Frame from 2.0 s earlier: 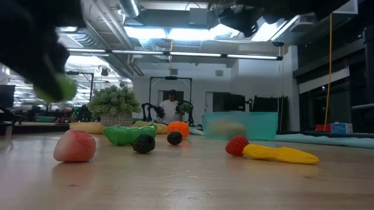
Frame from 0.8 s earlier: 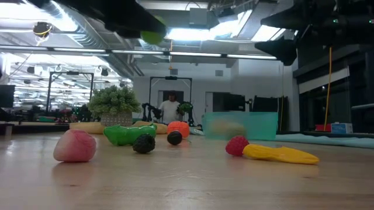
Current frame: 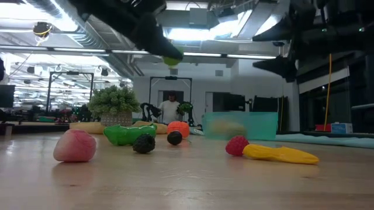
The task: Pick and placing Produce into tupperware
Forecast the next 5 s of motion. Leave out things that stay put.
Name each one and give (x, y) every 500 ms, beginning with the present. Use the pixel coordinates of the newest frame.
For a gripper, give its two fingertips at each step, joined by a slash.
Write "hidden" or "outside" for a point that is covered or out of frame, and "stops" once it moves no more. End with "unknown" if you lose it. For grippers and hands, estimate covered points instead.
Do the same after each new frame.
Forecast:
green toy lime: (172, 55) (184, 60) (195, 64) (196, 63) (196, 62) (196, 61) (196, 58) (196, 57) (207, 66) (222, 66) (235, 71)
robot's left gripper: (180, 59)/(182, 59) (197, 71)/(197, 74) (201, 66)/(201, 70) (201, 66)/(202, 70) (201, 65)/(202, 70) (201, 65)/(202, 69) (201, 66)/(202, 71) (189, 57)/(189, 61) (165, 55)/(165, 56) (146, 48)/(145, 46) (140, 48)/(140, 45)
robot's right gripper: (252, 40)/(252, 64) (229, 39)/(232, 63) (207, 48)/(213, 71) (198, 46)/(203, 71) (186, 46)/(191, 69) (187, 51)/(190, 67) (187, 46)/(188, 60) (187, 49)/(189, 61) (197, 59)/(199, 69) (215, 62)/(217, 69) (227, 70)/(230, 74)

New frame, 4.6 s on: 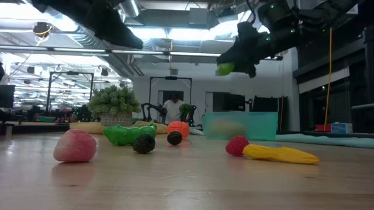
green toy lime: (225, 66) (237, 73) (249, 79) (248, 83) (243, 101) (239, 118) (236, 124) (227, 126) (217, 128) stops
robot's left gripper: (143, 48)/(142, 45) (141, 48)/(140, 44) (142, 45)/(142, 41) (142, 45)/(142, 41) (142, 44)/(141, 39) (142, 42)/(140, 37) (142, 42)/(140, 37) (142, 43)/(140, 38) (142, 43)/(140, 39) (141, 44)/(139, 41) (136, 39)/(130, 32)
robot's right gripper: (217, 62)/(220, 69) (228, 72)/(231, 76) (240, 79)/(243, 83) (240, 83)/(243, 87) (233, 102)/(237, 104) (229, 119)/(234, 120) (225, 122)/(230, 124) (224, 121)/(230, 124) (223, 114)/(229, 116) (225, 76)/(230, 81) (249, 63)/(248, 71)

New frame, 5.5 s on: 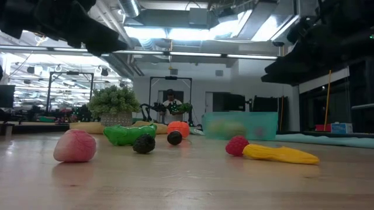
green toy pea pod: (130, 135) (130, 135) (130, 135) (130, 135) (130, 135) (130, 135) (130, 135) (130, 135) (131, 130) (136, 107) (146, 69)
robot's left gripper: (127, 47)/(118, 38) (123, 54)/(115, 41) (126, 56)/(119, 41) (143, 67)/(143, 57) (140, 81)/(148, 71) (128, 113)/(139, 110) (122, 137)/(133, 139) (121, 141)/(129, 143) (121, 140)/(127, 142) (126, 117)/(129, 117) (143, 71)/(144, 69)
robot's right gripper: (265, 70)/(261, 79) (263, 69)/(260, 77) (260, 74)/(257, 82) stops

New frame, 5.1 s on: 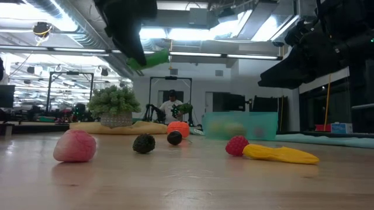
green toy pea pod: (148, 60) (136, 50) (139, 36) (138, 29) (139, 25) (154, 22) (174, 23) (181, 27) stops
robot's left gripper: (143, 67)/(143, 65) (131, 57)/(131, 55) (135, 44)/(135, 41) (137, 45)/(135, 41) (143, 34)/(140, 29) (160, 33)/(156, 28) (181, 33)/(178, 29) (187, 39)/(183, 34) stops
robot's right gripper: (261, 77)/(258, 84) (260, 76)/(258, 83) (260, 74)/(257, 82) (259, 74)/(257, 81) (249, 67)/(247, 74) (233, 41)/(230, 50) (201, 27)/(199, 38) (180, 16)/(178, 29) (175, 14)/(173, 24) stops

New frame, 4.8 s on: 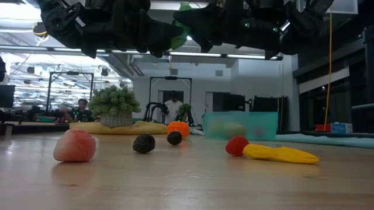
green toy pea pod: (182, 26) (182, 26) (183, 32) (191, 41) (213, 44) (237, 54) (242, 69) (248, 74) (251, 73) (251, 89) (246, 114)
robot's left gripper: (187, 38)/(183, 33) (186, 35)/(182, 29) (179, 36)/(175, 31) (173, 40)/(169, 34) (170, 43)/(167, 39) (156, 42)/(153, 38) (151, 51)/(147, 48) (150, 54)/(146, 50) (149, 56)/(145, 53) stops
robot's right gripper: (175, 16)/(173, 22) (175, 18)/(174, 24) (177, 26)/(176, 32) (180, 36)/(178, 41) (209, 34)/(208, 39) (231, 52)/(232, 55) (231, 69)/(234, 72) (240, 74)/(245, 77) (240, 72)/(245, 75) (238, 89)/(243, 90) (238, 114)/(242, 115)

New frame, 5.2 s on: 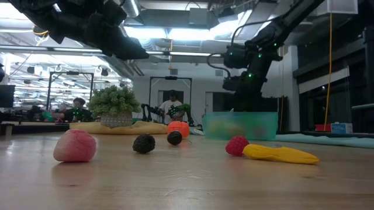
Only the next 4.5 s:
green toy pea pod: (244, 124) (237, 130) (236, 130) stops
robot's left gripper: (148, 57)/(145, 53) (148, 57)/(144, 54) (148, 58)/(144, 55) (148, 58)/(144, 55) (145, 41)/(141, 37) (134, 23)/(125, 16) (133, 24)/(125, 17) (132, 27)/(124, 20) (131, 31)/(123, 24) (130, 31)/(122, 24)
robot's right gripper: (235, 120)/(239, 122) (231, 127)/(236, 128) (231, 126)/(237, 128) (228, 115)/(233, 117) (219, 88)/(223, 90) (226, 50)/(225, 55) (237, 55)/(234, 62) (236, 52)/(233, 59) (261, 45)/(254, 53) (280, 53)/(270, 60)

